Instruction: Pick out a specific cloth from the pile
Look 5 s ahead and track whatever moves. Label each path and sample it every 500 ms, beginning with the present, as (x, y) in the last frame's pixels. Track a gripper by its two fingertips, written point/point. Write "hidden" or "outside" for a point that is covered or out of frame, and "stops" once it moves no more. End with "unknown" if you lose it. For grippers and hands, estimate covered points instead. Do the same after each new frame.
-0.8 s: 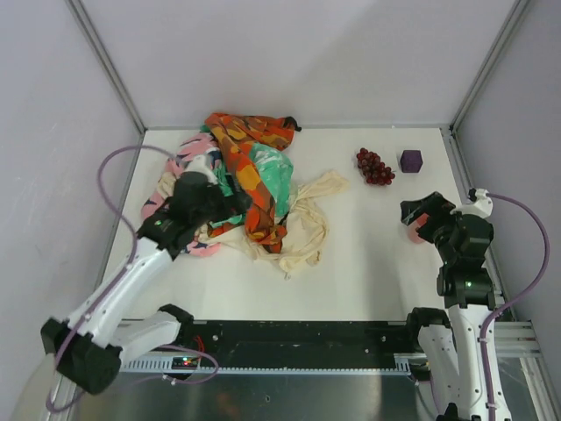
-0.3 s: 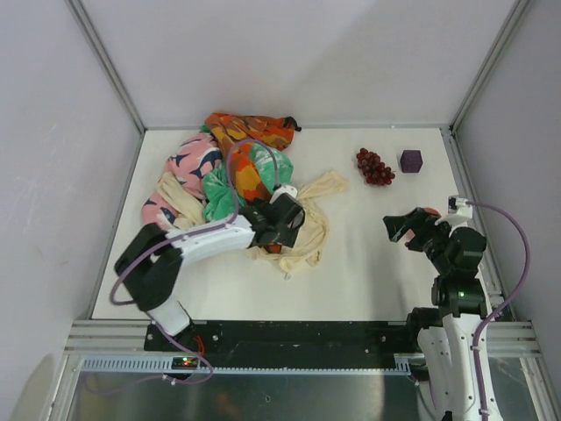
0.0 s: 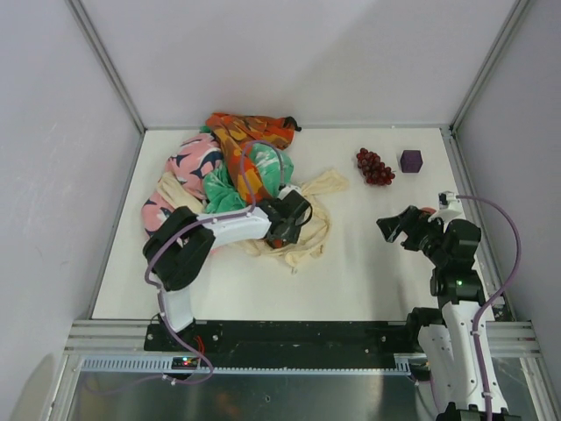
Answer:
plain orange cloth with drawstring: hidden hidden (256, 164) (246, 162) (242, 159) (274, 144) (343, 159) (348, 211) (333, 215) (338, 236) (338, 253)
cream cloth: (272, 223) (241, 183) (213, 161) (197, 163) (195, 165) (195, 168) (204, 172) (229, 177) (245, 182) (249, 178) (251, 175)
green and white cloth: (247, 180) (235, 140) (223, 116) (215, 117) (214, 118) (222, 128) (242, 142) (254, 140) (247, 138) (241, 142) (237, 147)
orange and brown camouflage cloth: (252, 163) (250, 142) (252, 130) (254, 129) (248, 126) (251, 135) (272, 148) (290, 142) (292, 137) (280, 143) (272, 147)
pink and navy patterned cloth: (181, 188) (185, 213) (187, 229) (185, 230) (184, 232) (188, 238) (199, 244) (207, 241) (206, 238) (217, 241) (224, 243)
black, orange and white patterned cloth: hidden hidden (225, 196) (221, 196) (220, 197) (221, 202) (237, 208) (259, 212) (269, 214) stops
left gripper: (284, 243)/(293, 234) (230, 184)/(240, 177) (185, 151)/(195, 145) (164, 156)/(174, 150) (165, 160)/(174, 153) (169, 166)/(177, 159) (182, 172)/(190, 164) (199, 172)/(210, 159) (219, 172)/(203, 134) (233, 206)/(220, 167) (240, 231)/(227, 194)
right gripper: (377, 223)/(403, 246) (368, 224)/(394, 247) (329, 218)/(356, 235) (267, 190)/(290, 200) (250, 157)/(262, 165) (286, 113)/(290, 118) (357, 79)/(360, 84) (380, 127)/(383, 131) (385, 152)/(388, 157) (364, 209)/(367, 214) (341, 250)/(348, 260)

